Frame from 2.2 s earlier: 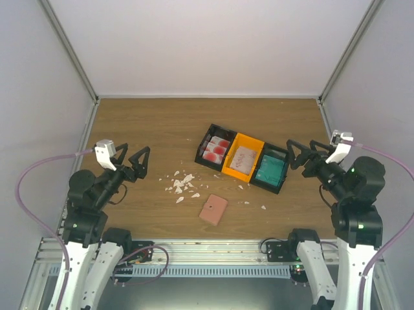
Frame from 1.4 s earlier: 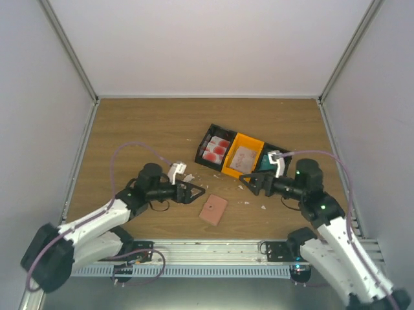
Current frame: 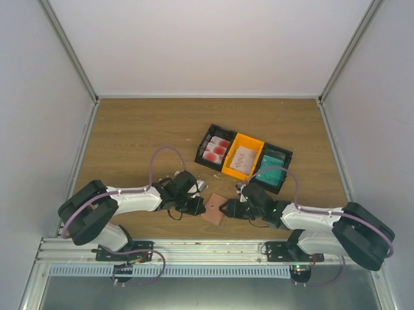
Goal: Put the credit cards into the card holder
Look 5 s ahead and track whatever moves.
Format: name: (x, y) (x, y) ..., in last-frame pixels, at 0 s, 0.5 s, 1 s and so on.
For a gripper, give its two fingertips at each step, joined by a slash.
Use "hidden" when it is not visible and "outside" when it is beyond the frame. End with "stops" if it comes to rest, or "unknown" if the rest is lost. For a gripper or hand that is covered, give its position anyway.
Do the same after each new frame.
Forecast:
pink card holder: (214, 209) (214, 208) (214, 207) (212, 207) (209, 205) (206, 202) (204, 195) (205, 192) stops
robot's left gripper: (204, 211)/(205, 211) (205, 210)/(205, 211) (204, 210)/(205, 210) (199, 209)/(199, 209) (198, 208)/(198, 208) (195, 208)/(196, 208) (189, 185)/(201, 187) (189, 189)/(201, 191) (192, 193)/(203, 194) (181, 195)/(191, 195) (189, 188)/(199, 189)
robot's right gripper: (220, 208)/(227, 210) (216, 205)/(222, 207) (214, 203)/(224, 206) (212, 201)/(222, 205) (209, 204)/(214, 206) (208, 206)/(208, 206) (204, 191)/(205, 191) (206, 195)/(207, 195) (205, 197)/(207, 197) (210, 192)/(212, 192) (208, 193)/(209, 194)

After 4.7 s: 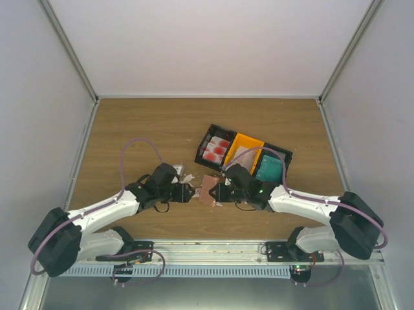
pink card holder: (209, 191) (207, 191) (206, 193) (207, 195) (208, 196) (211, 196) (210, 196) (205, 198) stops
robot's left gripper: (183, 191)/(194, 192) (190, 192)/(197, 192) (193, 193)/(194, 193) (194, 192)/(195, 192) (198, 192)/(199, 192) (200, 191)/(200, 191) (183, 193)/(184, 193) (176, 194)/(180, 194) (177, 191)/(182, 190) (188, 196)/(190, 196) (185, 201)/(188, 201)
robot's right gripper: (210, 192)/(212, 192) (207, 193)/(208, 193) (208, 196)/(210, 196) (209, 197)/(222, 197) (208, 189)/(223, 185) (213, 190)/(228, 188) (213, 190)/(226, 188) (198, 195)/(211, 189) (201, 196)/(216, 189) (201, 195)/(215, 189) (205, 186)/(218, 180)

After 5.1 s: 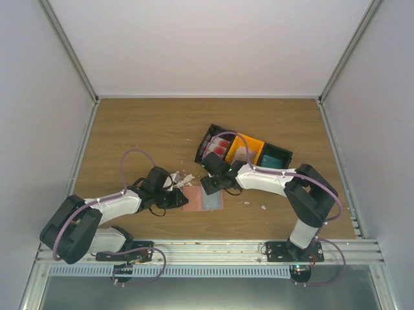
pink card holder: (203, 198) (204, 198) (206, 201) (209, 203) stops
robot's left gripper: (185, 201)/(188, 201) (186, 199)/(188, 199) (190, 195)/(192, 195) (193, 194)/(195, 194) (193, 202)/(196, 202) (193, 205)/(195, 205) (193, 205)/(195, 205) (192, 206)/(194, 206) (190, 202)/(191, 202) (190, 206)/(192, 206) (193, 211)/(195, 211)
robot's right gripper: (204, 186)/(218, 179) (206, 189)/(215, 184) (214, 197)/(223, 193) (218, 197)/(230, 193) (216, 204)/(227, 203) (207, 203)/(218, 203) (201, 200)/(211, 200) (195, 199)/(206, 198) (191, 201)/(202, 201) (189, 200)/(199, 201) (194, 196)/(204, 198)

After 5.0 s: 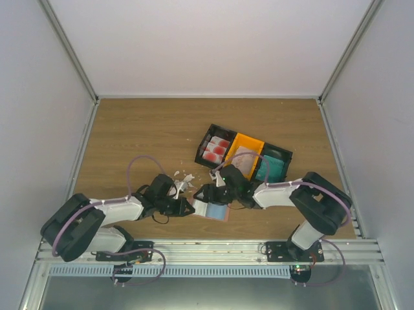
robot's left gripper: (193, 211)/(195, 211) (194, 207)/(197, 207) (198, 202)/(204, 202) (206, 188)/(213, 188) (210, 181)/(215, 179) (201, 172)/(207, 168) (203, 167)/(208, 164) (204, 167)/(208, 164) (204, 166)/(208, 164) stops
robot's right gripper: (194, 196)/(204, 198) (223, 154)/(235, 151) (242, 154)/(251, 151) (235, 144)/(246, 139) (218, 142)/(229, 136) (209, 145)/(218, 138) (210, 152)/(219, 144) (209, 153)/(218, 145) (206, 159)/(213, 152) (209, 155)/(219, 146) (208, 157)/(216, 148)

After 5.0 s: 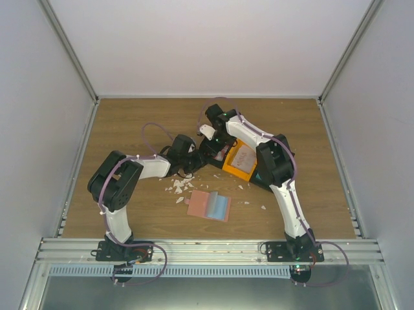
red and white credit card: (218, 148) (218, 148) (219, 147) (219, 147) (219, 147) hidden hidden (220, 146) hidden (219, 144) (217, 138)
robot's left gripper: (205, 163)/(208, 161) (205, 162)/(208, 161) (201, 161)/(203, 160) (196, 164)/(201, 160) (200, 165)/(204, 161) (199, 159)/(203, 156) (201, 160)/(204, 157) (203, 159)/(207, 156) (204, 158)/(207, 155) (204, 157)/(207, 155) (199, 159)/(204, 155)
robot's right gripper: (208, 157)/(216, 148) (207, 157)/(214, 150) (208, 154)/(216, 147) (212, 150)/(222, 141) (213, 153)/(223, 142) (213, 159)/(222, 147) (212, 159)/(219, 150) (213, 154)/(218, 147) (212, 158)/(216, 154) (215, 150)/(215, 150) (219, 139)/(219, 139)

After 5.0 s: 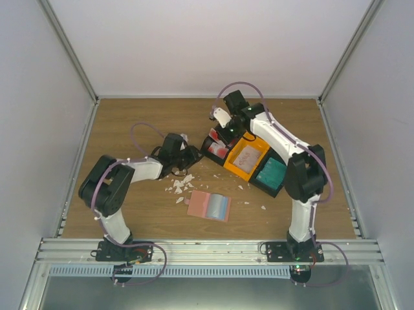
red and white credit card: (217, 138) (219, 147) (217, 154) (217, 160) (215, 164) (215, 169) (215, 169) (216, 169) (215, 172) (214, 177) (214, 178)
robot's left gripper: (198, 158)/(204, 154) (195, 151)/(205, 148) (213, 157)/(216, 159) (215, 159)/(215, 159) (213, 166)/(213, 167) (213, 170)/(213, 170) (214, 169)/(214, 169) (214, 170)/(214, 170) (214, 172)/(213, 173) (212, 177)/(212, 178) (212, 178)/(212, 178)
robot's right gripper: (219, 138)/(220, 138) (223, 149)/(223, 149) (220, 158)/(221, 158) (221, 164)/(223, 157) (227, 165)/(228, 159) (224, 168)/(225, 163) (227, 167)/(228, 158) (225, 167)/(227, 160) (221, 168)/(222, 161) (225, 171)/(225, 164) (224, 171)/(224, 164)

